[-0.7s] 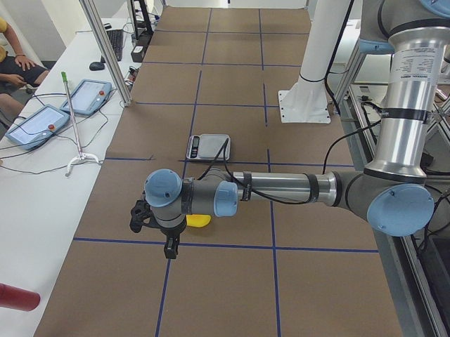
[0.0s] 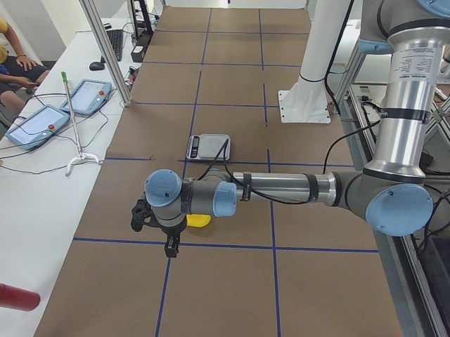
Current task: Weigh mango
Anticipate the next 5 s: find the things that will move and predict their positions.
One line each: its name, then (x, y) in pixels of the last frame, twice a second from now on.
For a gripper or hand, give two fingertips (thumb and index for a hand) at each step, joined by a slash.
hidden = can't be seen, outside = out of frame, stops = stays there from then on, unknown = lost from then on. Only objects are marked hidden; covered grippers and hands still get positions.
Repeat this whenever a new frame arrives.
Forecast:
yellow mango: (195, 219) (195, 219) (195, 219) (195, 219) (195, 219) (195, 214) (193, 201) (198, 183) (205, 163) (213, 143) (213, 140)
black robot gripper: (171, 257)/(174, 244) (172, 255)/(175, 243) (175, 252)/(177, 240) (180, 244)/(183, 232) (186, 236)/(188, 225) (189, 226)/(191, 215) (189, 212)/(191, 202) (194, 194)/(196, 184) (202, 173)/(203, 164) (210, 152)/(211, 143) (210, 149)/(211, 140)
human hand on the right: (20, 65)/(27, 70) (22, 65)/(29, 70) (24, 65)/(31, 69) (26, 67)/(36, 68) (29, 69)/(40, 67) stops

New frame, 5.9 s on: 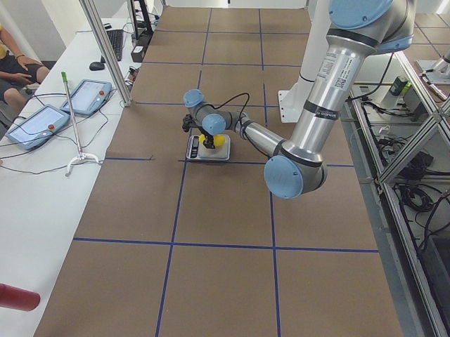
black robot gripper: (209, 148)/(210, 140) (199, 154)/(201, 145) (190, 159)/(192, 150) (183, 198)/(185, 188) (176, 250)/(179, 238) (178, 251)/(181, 239) (180, 252)/(182, 239) (180, 251)/(182, 239) (177, 250)/(180, 238) stops
human hand on the left: (30, 76)/(33, 83) (36, 77)/(39, 83) (42, 79)/(45, 82) (48, 66)/(52, 70) (55, 48)/(60, 54) (72, 53)/(77, 59) (89, 59)/(95, 63) (98, 62)/(105, 66) stops
human hand on the right: (27, 69)/(41, 66) (37, 70)/(48, 67) (48, 71)/(56, 68) (52, 61)/(58, 61) (52, 46)/(58, 50) outside outside outside outside outside outside

